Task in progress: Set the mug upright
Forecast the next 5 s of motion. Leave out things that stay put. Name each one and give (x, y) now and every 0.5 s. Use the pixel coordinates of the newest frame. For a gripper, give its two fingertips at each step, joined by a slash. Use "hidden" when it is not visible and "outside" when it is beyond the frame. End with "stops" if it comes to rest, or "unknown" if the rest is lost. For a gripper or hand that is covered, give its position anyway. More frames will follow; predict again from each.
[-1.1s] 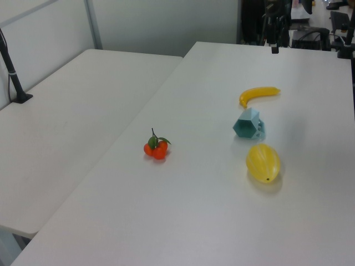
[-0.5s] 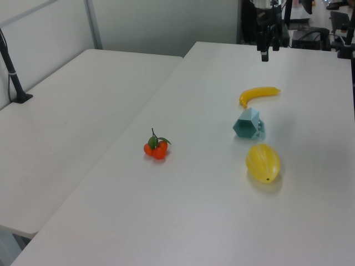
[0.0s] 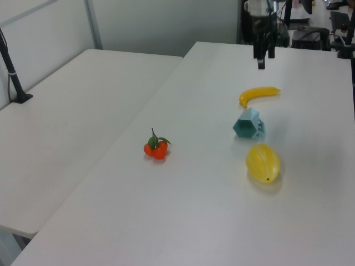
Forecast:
teal hexagonal mug: (248, 124) (248, 124) (248, 124) (248, 124) (249, 121) (246, 112) (239, 108) (232, 107) stops
gripper: (275, 59)/(266, 68) (260, 87)/(254, 102) (259, 99)/(253, 119) (253, 105)/(247, 125) (251, 109)/(249, 117) (248, 100)/(247, 102) (243, 93)/(242, 95) (239, 96)/(238, 98) (236, 97)/(234, 99) (243, 91)/(229, 99) (261, 68)/(246, 75)

